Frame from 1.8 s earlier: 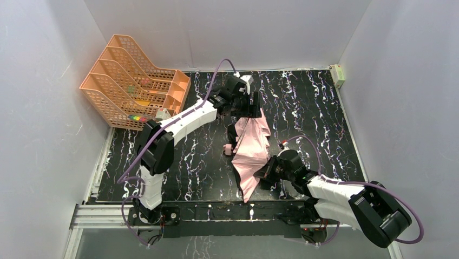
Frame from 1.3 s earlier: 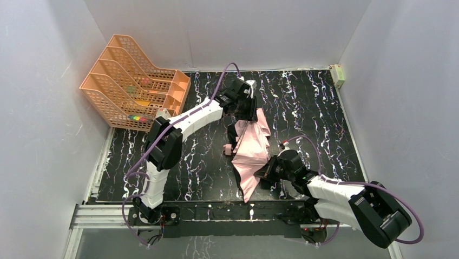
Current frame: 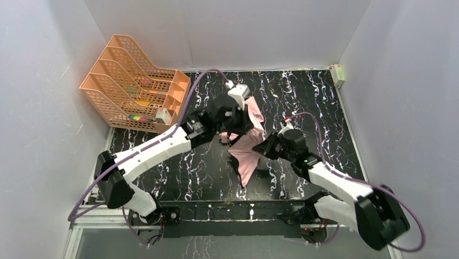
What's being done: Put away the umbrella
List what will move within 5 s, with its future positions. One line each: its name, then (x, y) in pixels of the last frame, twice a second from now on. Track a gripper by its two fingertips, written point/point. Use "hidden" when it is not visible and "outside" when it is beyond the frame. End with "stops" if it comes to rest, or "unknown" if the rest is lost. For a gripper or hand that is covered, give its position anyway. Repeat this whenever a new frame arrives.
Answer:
robot's left gripper: (254, 125)/(254, 125) (251, 175)/(251, 175) (241, 187)/(251, 191) (238, 189)/(251, 194) (227, 179)/(246, 185) (220, 158)/(241, 161) (220, 148)/(240, 150) (218, 127)/(238, 126) (226, 111)/(240, 107) (237, 108)/(245, 106) (240, 107)/(243, 106)
robot's right gripper: (253, 148)/(254, 149) (268, 155)/(270, 156) (253, 160)/(254, 160) (243, 167)/(244, 167) (248, 178)/(250, 179) stops

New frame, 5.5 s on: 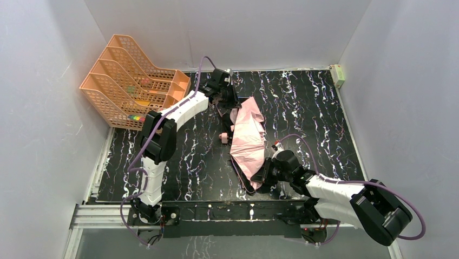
robot's left gripper: (242, 107)/(242, 107) (244, 95)/(244, 95) (249, 110)/(249, 110) (245, 153)/(245, 153) (245, 178)/(245, 178) (245, 187)/(245, 187) (244, 190)/(244, 190) (242, 176)/(247, 178) (224, 107)/(236, 107) (229, 110)/(240, 107) (235, 110)/(244, 106)
robot's right gripper: (252, 178)/(253, 178) (244, 171)/(245, 172) (247, 166)/(250, 167) (263, 153)/(266, 154) (250, 141)/(252, 141) (245, 159)/(246, 159) (245, 172)/(247, 172) (246, 174)/(248, 174) stops

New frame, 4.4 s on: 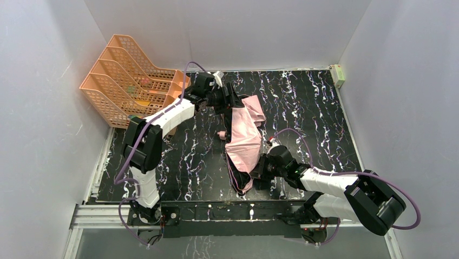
pink and black umbrella: (243, 140) (243, 140) (243, 140) (243, 140) (243, 140) (243, 142) (244, 143) (244, 145) (244, 147) (244, 150) (243, 151)
robot's left gripper: (233, 110)/(243, 106) (237, 110)/(245, 107) (242, 102)/(245, 101) (243, 102)/(243, 102) (244, 101)/(244, 101) (247, 124)/(247, 124) (244, 168)/(244, 168) (240, 185)/(240, 185) (241, 192)/(241, 192) (242, 196)/(242, 196) (237, 176)/(247, 177)
robot's right gripper: (249, 175)/(250, 175) (249, 175)/(250, 175) (249, 175)/(250, 175) (249, 175)/(250, 175) (249, 175)/(251, 175) (250, 175)/(252, 175) (250, 173)/(253, 173) (254, 166)/(256, 166) (241, 163)/(241, 163) (241, 178)/(242, 178) (245, 179)/(245, 179)

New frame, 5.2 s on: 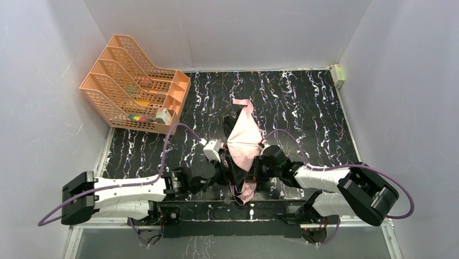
pink and black umbrella: (243, 151) (243, 151) (243, 151) (243, 151) (244, 150) (244, 150) (243, 154) (242, 162) (240, 170) stops
robot's left gripper: (236, 171)/(247, 172) (230, 114)/(244, 111) (237, 113)/(249, 110) (244, 112)/(247, 111) (248, 106)/(248, 106) (254, 122)/(254, 122) (246, 171)/(246, 171) (239, 186)/(239, 186) (233, 190)/(233, 190) (231, 190)/(237, 192) (234, 194)/(235, 195)
robot's right gripper: (245, 179)/(245, 179) (246, 178)/(247, 178) (248, 178)/(248, 178) (248, 178)/(248, 178) (247, 177)/(248, 177) (244, 172)/(245, 172) (248, 166)/(251, 167) (265, 167)/(269, 168) (247, 165)/(250, 165) (236, 175)/(237, 174) (233, 184)/(235, 184)

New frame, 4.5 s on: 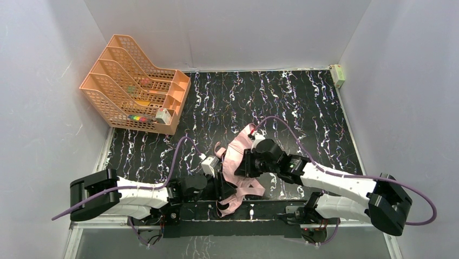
robot's left gripper: (231, 190)/(236, 191) (234, 193)/(235, 194) (231, 191)/(237, 194) (222, 179)/(234, 182) (213, 143)/(229, 140) (230, 123)/(244, 118) (236, 123)/(249, 120) (244, 121)/(247, 121) (247, 115)/(247, 115) (243, 115)/(243, 115) (238, 156)/(238, 156)
robot's right gripper: (235, 172)/(237, 172) (233, 182)/(235, 182) (232, 189)/(234, 189) (239, 186)/(241, 186) (249, 185)/(252, 185) (244, 185)/(247, 185) (242, 185)/(245, 184) (242, 185)/(245, 185) (241, 185)/(244, 185) (240, 184)/(243, 184) (237, 183)/(240, 183)

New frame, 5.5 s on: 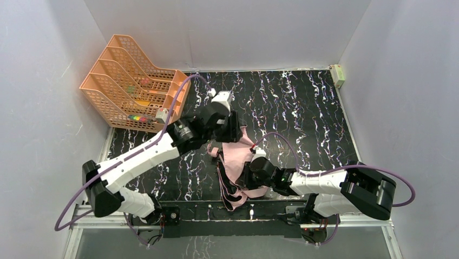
pink and black umbrella: (239, 168) (239, 166) (239, 165) (239, 165) (239, 165) (239, 164) (237, 162) (232, 161) (232, 166) (234, 171) (235, 176)
robot's left gripper: (233, 133)/(242, 134) (244, 110)/(259, 115) (239, 118)/(253, 124) (239, 122)/(250, 128) (239, 122)/(248, 128) (242, 124)/(244, 125) (241, 109)/(241, 109) (233, 117)/(233, 117) (233, 123)/(233, 123) (230, 149)/(230, 149) (231, 181)/(231, 181)

